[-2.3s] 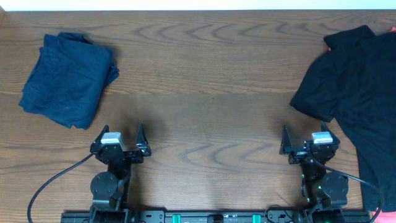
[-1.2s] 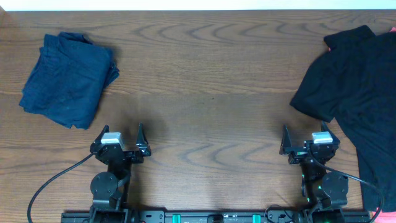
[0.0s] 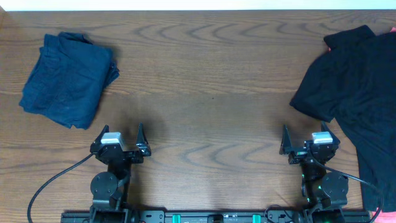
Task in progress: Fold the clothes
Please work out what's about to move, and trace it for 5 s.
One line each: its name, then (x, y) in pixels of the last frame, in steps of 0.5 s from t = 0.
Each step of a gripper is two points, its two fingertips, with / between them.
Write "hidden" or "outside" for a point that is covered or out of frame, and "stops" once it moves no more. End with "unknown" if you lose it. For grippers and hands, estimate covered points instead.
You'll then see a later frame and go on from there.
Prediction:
black t-shirt: (360, 99) (360, 99) (360, 99) (360, 99) (360, 99) (363, 97) (343, 111) (312, 131) (309, 131) stops
robot's left gripper: (109, 126)/(141, 125) (109, 126)/(141, 125) (114, 131)/(145, 129) (116, 114)/(147, 111) (119, 118)/(149, 115) (119, 118)/(149, 115) (119, 118)/(150, 115) (121, 118)/(151, 115) (148, 107)/(174, 106) (200, 121)/(224, 122) (229, 128)/(233, 128)
robot's right gripper: (286, 125)/(321, 123) (284, 126)/(318, 122) (281, 125)/(314, 122) (287, 84)/(319, 85) (289, 92)/(301, 93) (310, 84)/(310, 84) (247, 92)/(247, 92) (234, 114)/(234, 114) (270, 105)/(285, 103) (304, 109)/(322, 113) (308, 110)/(325, 115)

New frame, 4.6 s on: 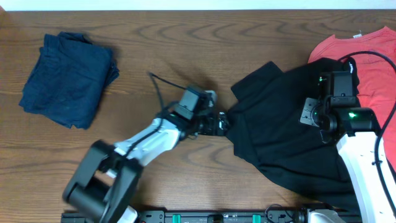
black t-shirt: (308, 131) (308, 131) (259, 123) (211, 125) (201, 126) stops
red t-shirt: (359, 100) (359, 100) (353, 102) (349, 103) (349, 103) (352, 104) (366, 112) (372, 117) stops
robot's left gripper: (208, 123)/(231, 125) (231, 127)/(232, 127) (172, 98)/(172, 98) (126, 132)/(126, 131) (125, 135)/(125, 135) stops
robot's right gripper: (307, 109)/(325, 114) (308, 110)/(325, 115) (309, 113)/(326, 117) (294, 121)/(312, 123) (274, 92)/(276, 92) (278, 89)/(280, 89) (355, 99)/(358, 101) (380, 103)/(386, 108) (298, 88)/(308, 93) (248, 120)/(262, 117) (256, 121)/(256, 121)

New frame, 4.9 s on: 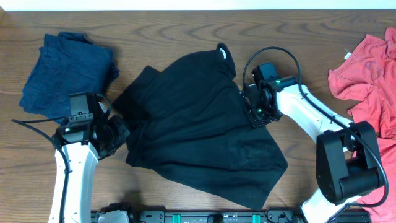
black t-shirt: (201, 126) (201, 126) (202, 122) (220, 94) (219, 95) (219, 95) (219, 95) (219, 95) stops
robot's left gripper: (124, 135)/(125, 135) (124, 134)/(125, 134) (126, 129)/(126, 129) (131, 116)/(131, 115) (137, 114)/(138, 114) stops
robot's right gripper: (254, 122)/(254, 122) (253, 131)/(268, 127) (262, 101)/(262, 101) (280, 72)/(297, 71) (280, 135)/(297, 136) (278, 146)/(293, 149) (277, 138)/(290, 144) (280, 136)/(280, 136) (285, 150)/(287, 151) (285, 150)/(300, 155) (278, 150)/(295, 151)

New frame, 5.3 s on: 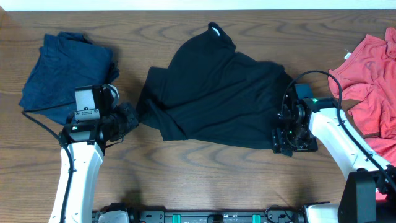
black t-shirt: (220, 98) (220, 98) (220, 98) (220, 98) (220, 98) (220, 98) (216, 96) (209, 100) (216, 117) (240, 94) (276, 42)
robot's left gripper: (137, 115)/(138, 115) (137, 115)/(138, 115) (137, 115)/(138, 115) (137, 115)/(138, 115) (137, 115)/(138, 115) (137, 115)/(138, 115) (143, 112)/(144, 112) (116, 84)/(116, 84) (89, 79)/(90, 79) outside outside
robot's right gripper: (275, 151)/(298, 150) (275, 152)/(296, 149) (274, 149)/(294, 145) (280, 150)/(287, 149) (277, 145)/(287, 143) (281, 141)/(281, 141) (282, 127)/(282, 127) (335, 83)/(335, 83) (387, 73)/(387, 73) (335, 23)/(335, 23) outside

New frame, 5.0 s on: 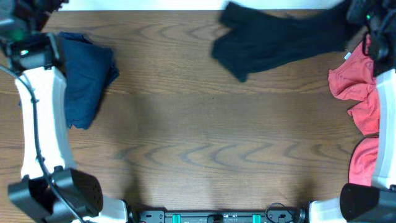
black t-shirt: (278, 38) (285, 48) (270, 74) (264, 101) (267, 117) (270, 123) (271, 124) (271, 124) (250, 113) (224, 99) (213, 100)
robot's left gripper: outside (148, 29)/(148, 28) (169, 42)/(170, 42) (181, 40)/(181, 40) (228, 70)/(236, 73) (259, 100)/(269, 107) (262, 95)/(274, 103) (266, 103)/(271, 106) (272, 86)/(272, 86) (151, 49)/(152, 49) (138, 81)/(139, 81)
robot's right gripper: outside (308, 41)/(308, 41) (277, 106)/(277, 106) (339, 120)/(339, 120) (338, 113)/(344, 113) (337, 113)/(345, 113) (335, 113)/(345, 114) (333, 113)/(342, 114) (333, 112)/(341, 112) (325, 106)/(333, 107) (281, 68)/(290, 67)

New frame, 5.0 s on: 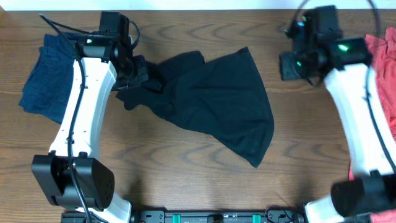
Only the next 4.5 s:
black t-shirt: (213, 100) (213, 100) (213, 100) (215, 100) (217, 99) (223, 94) (223, 108) (222, 81) (236, 26) (240, 50)
robot's left gripper: (138, 81)/(139, 81) (138, 82)/(139, 82) (138, 81)/(139, 81) (138, 81)/(139, 81) (138, 78)/(139, 78) (119, 67)/(120, 67) (89, 85)/(90, 85) (126, 11)/(126, 11) outside (134, 70)/(134, 70)
robot's right gripper: (281, 68)/(290, 67) (240, 46)/(259, 43) (227, 52)/(245, 48) (241, 54)/(241, 54) (254, 56)/(254, 56) (306, 38)/(306, 38) (377, 63)/(377, 63) (315, 17)/(315, 17) outside (341, 63)/(341, 63)

